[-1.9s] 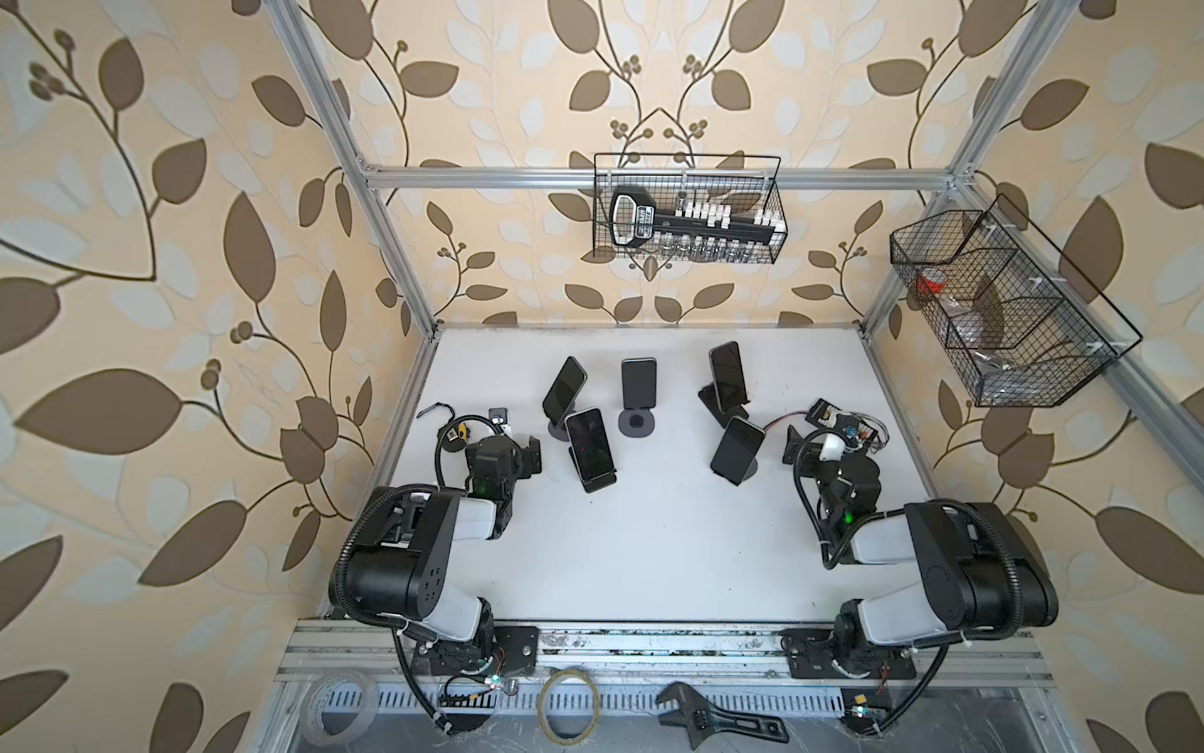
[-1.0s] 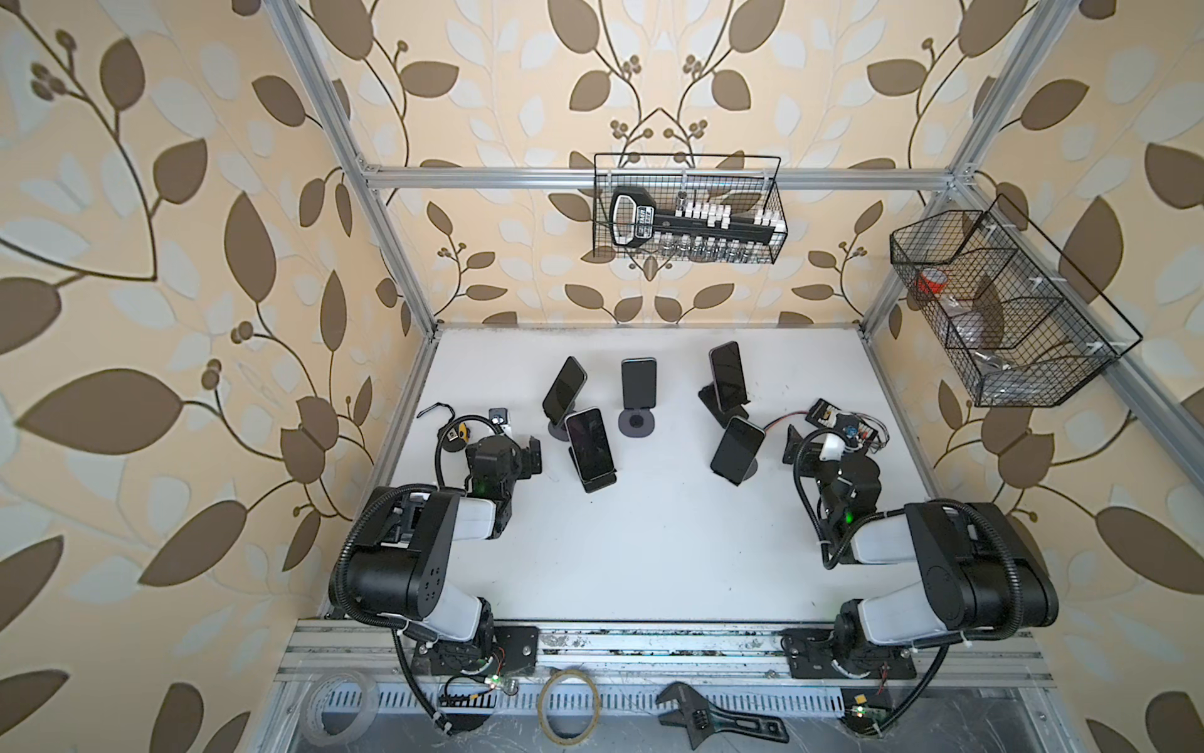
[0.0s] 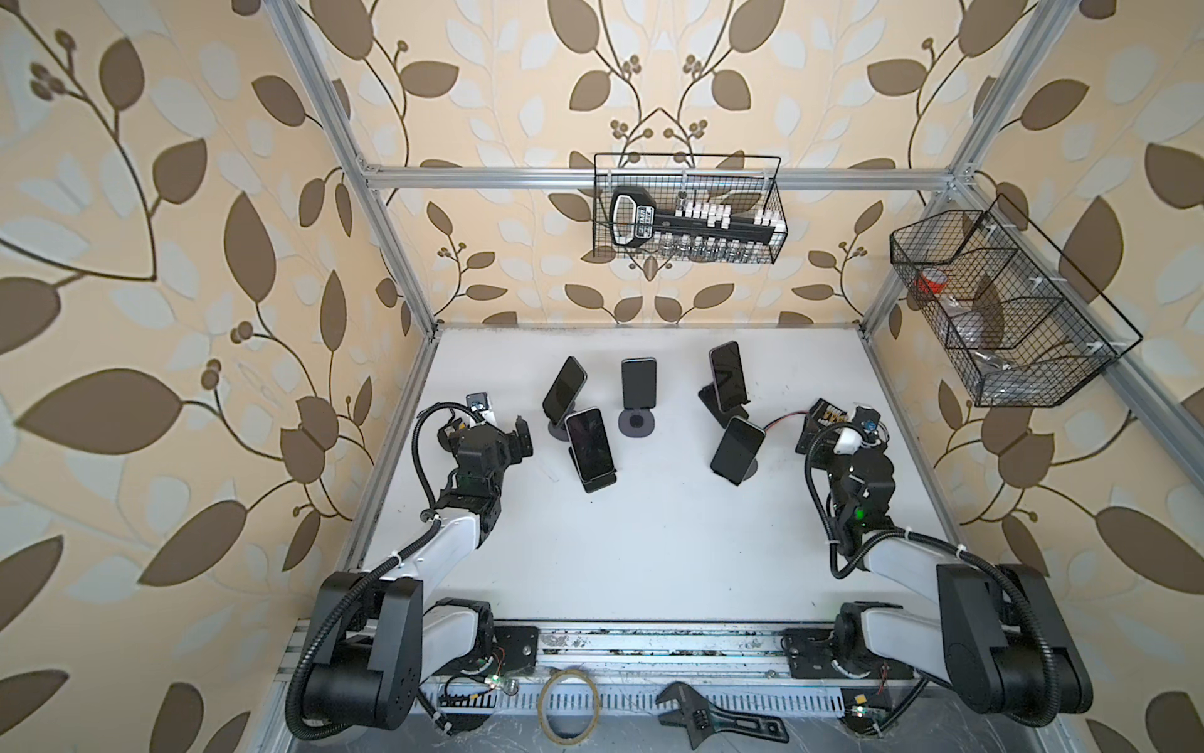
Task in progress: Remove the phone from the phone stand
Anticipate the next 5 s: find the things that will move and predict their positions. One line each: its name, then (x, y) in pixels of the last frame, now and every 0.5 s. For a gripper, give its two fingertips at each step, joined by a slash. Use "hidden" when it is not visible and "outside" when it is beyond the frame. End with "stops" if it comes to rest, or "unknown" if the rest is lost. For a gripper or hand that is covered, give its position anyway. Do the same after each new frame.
robot's left gripper: (471, 428)/(518, 420) (468, 410)/(517, 401) (499, 396)/(546, 393) (530, 435)/(573, 449) (542, 470)/(582, 489) (518, 475)/(565, 485) (488, 476)/(541, 476) (479, 476)/(533, 473) (494, 477)/(546, 479) (505, 483)/(555, 489) (507, 484)/(557, 490)
robot's right gripper: (808, 416)/(857, 426) (811, 406)/(860, 415) (806, 398)/(847, 402) (714, 434)/(745, 421) (654, 454)/(688, 435) (630, 443)/(668, 432) (602, 445)/(642, 434) (575, 444)/(616, 430) stops

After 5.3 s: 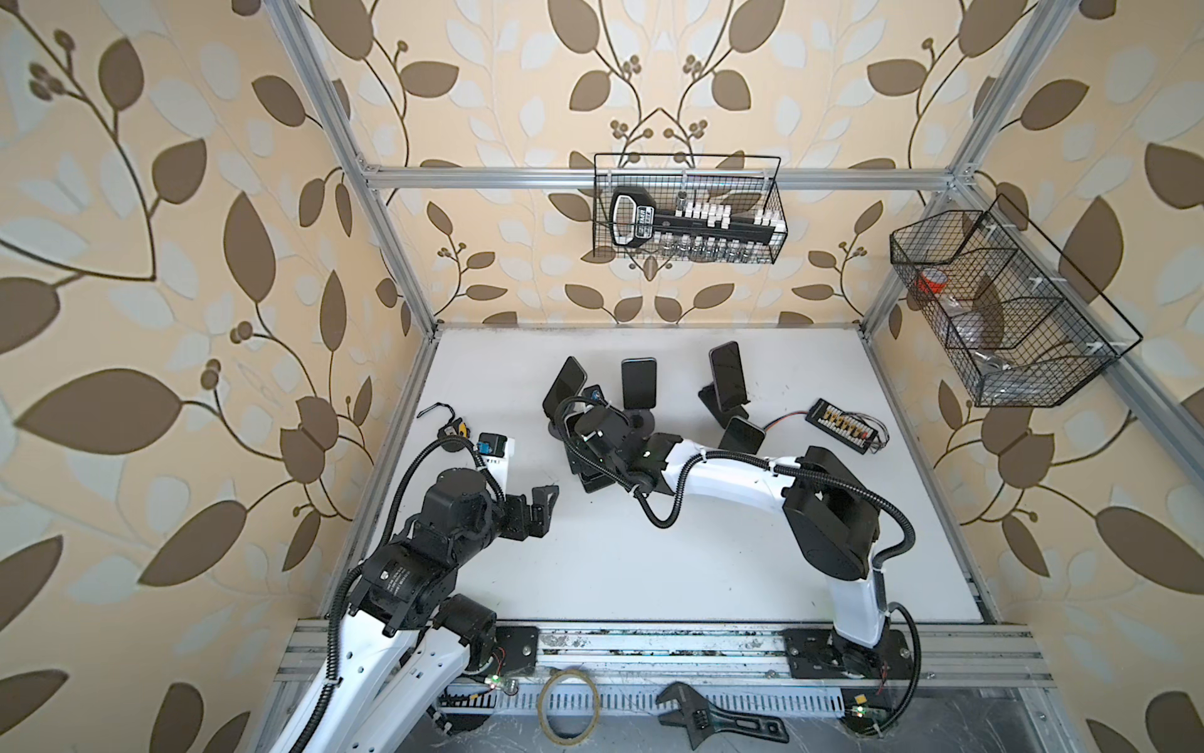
black smartphone: (591, 444) (591, 444) (591, 444) (591, 440) (591, 436) (592, 432) (599, 438) (619, 454) (653, 469) (686, 484) (693, 505)
robot's left gripper: (507, 484)/(557, 490) (506, 483)/(556, 490) (506, 483)/(556, 490) (506, 483)/(556, 490) (506, 483)/(556, 490) (506, 483)/(556, 490) (507, 484)/(557, 490) (509, 484)/(559, 490) (513, 483)/(563, 491) (536, 469)/(583, 485) (542, 462)/(589, 480)
robot's right gripper: (569, 445)/(610, 431) (569, 444)/(606, 432) (571, 444)/(604, 432) (572, 443)/(604, 432) (573, 441)/(605, 429) (573, 433)/(607, 422) (584, 439)/(617, 428) (591, 448)/(624, 438) (611, 458)/(645, 449) (658, 483)/(692, 477) (673, 503)/(705, 492)

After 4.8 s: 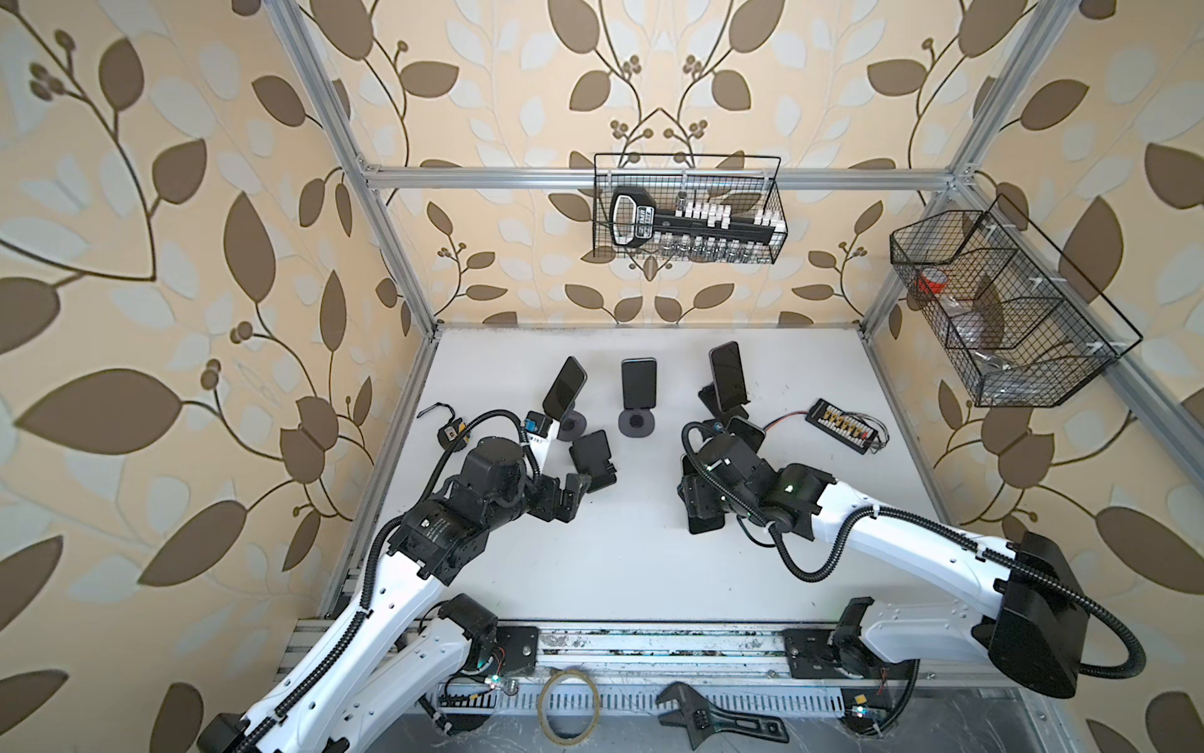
black smartphone: (702, 493) (681, 519) (668, 525) stops
robot's right gripper: (681, 490)/(714, 483) (659, 519)/(689, 506) (646, 526)/(677, 512) (644, 529)/(674, 515) (645, 529)/(676, 515) (644, 526)/(675, 512) (645, 527)/(676, 515) (648, 527)/(679, 516) (646, 526)/(680, 514) (644, 525)/(680, 512) (641, 505)/(679, 493)

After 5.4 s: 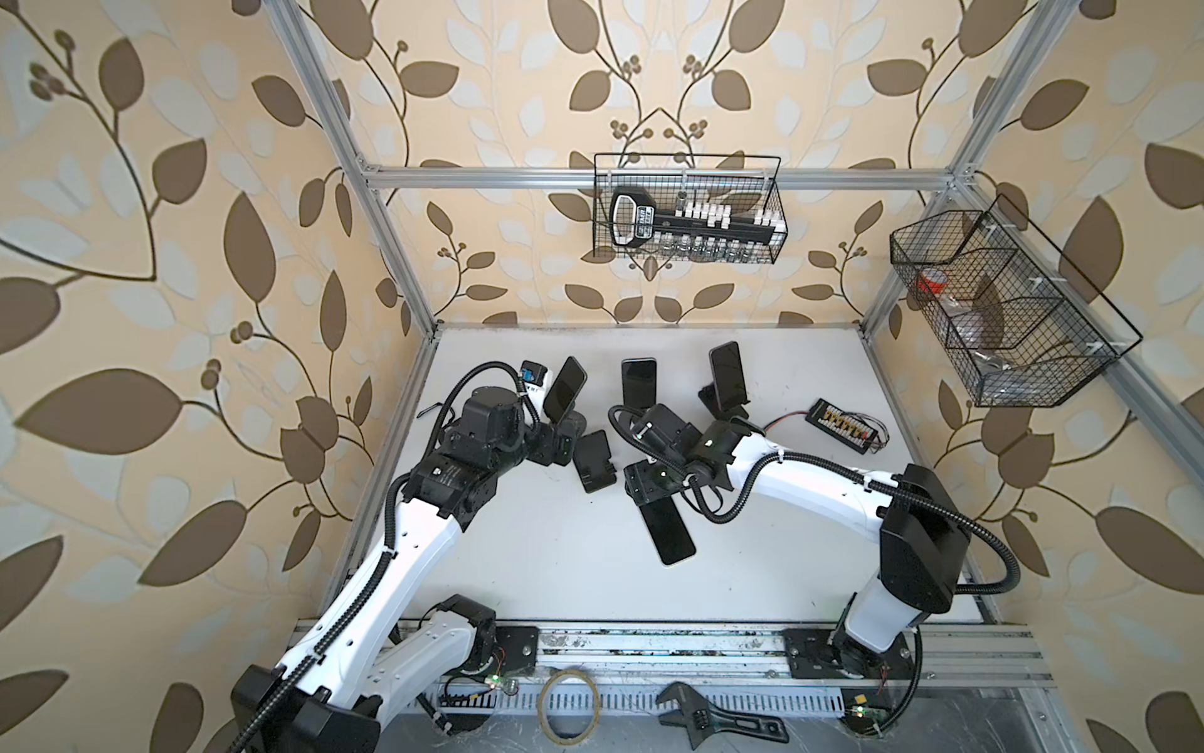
black rectangular phone stand: (595, 461) (595, 461) (595, 461) (595, 461) (595, 461) (595, 461) (580, 465) (566, 469) (551, 473) (519, 469) (508, 465)
robot's left gripper: (530, 410)/(579, 425) (528, 369)/(571, 385) (508, 367)/(546, 371) (505, 368)/(543, 364) (501, 373)/(539, 362) (493, 366)/(534, 355) (498, 371)/(538, 359) (498, 371)/(538, 359) (476, 373)/(516, 358) (463, 373)/(503, 355) (462, 371)/(501, 353)
robot's right gripper: (628, 490)/(662, 478) (614, 472)/(647, 460) (606, 459)/(639, 448) (593, 454)/(632, 443) (577, 450)/(620, 436) (568, 450)/(611, 435) (573, 451)/(607, 438) (570, 451)/(599, 440) (533, 460)/(562, 447) (504, 456)/(532, 443) (490, 452)/(520, 439)

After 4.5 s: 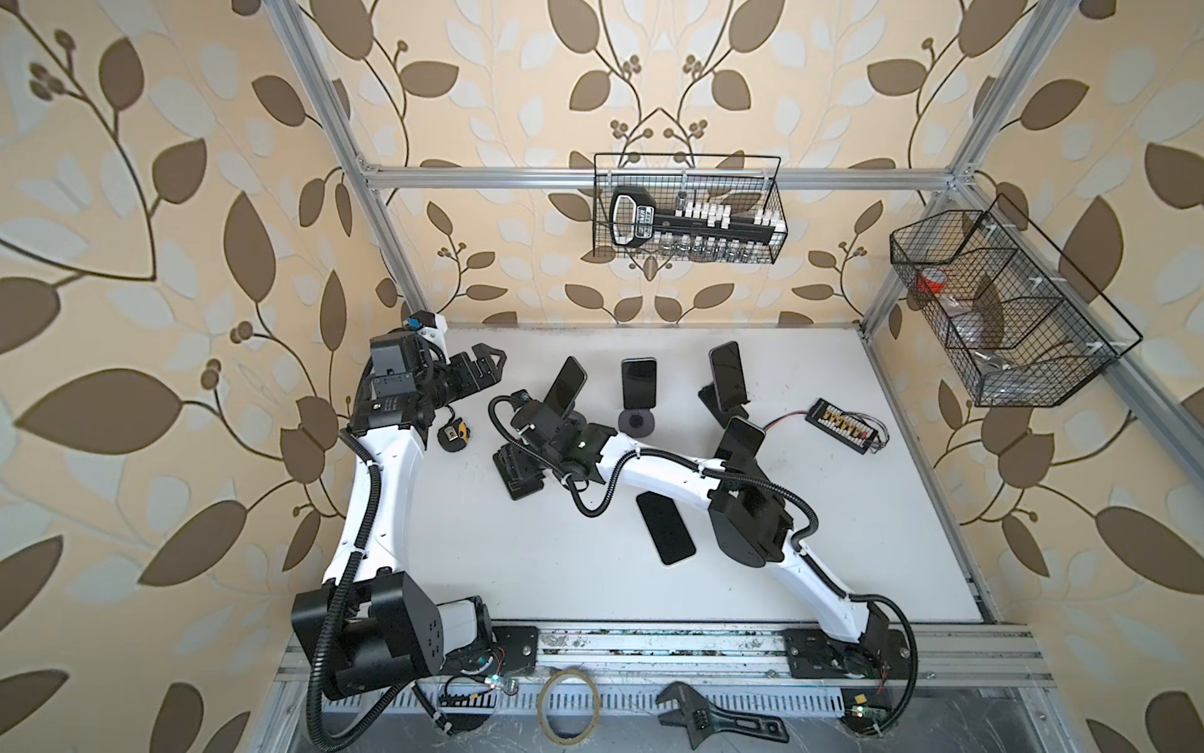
robot's left gripper: (463, 373)/(503, 355) (462, 371)/(501, 353) (457, 372)/(494, 351) (446, 365)/(481, 345) (478, 357)/(509, 343) (547, 365)/(585, 362) (555, 364)/(600, 373) (537, 354)/(567, 380) (539, 371)/(562, 398) (550, 371)/(573, 400) (550, 375)/(574, 404)
robot's right gripper: (504, 456)/(532, 443) (490, 452)/(520, 439) (485, 460)/(522, 443) (482, 423)/(526, 403) (582, 404)/(624, 390) (681, 400)/(723, 394) (697, 398)/(737, 395) (669, 412)/(705, 406) (644, 410)/(678, 403) (636, 416)/(669, 406) (635, 417)/(668, 407)

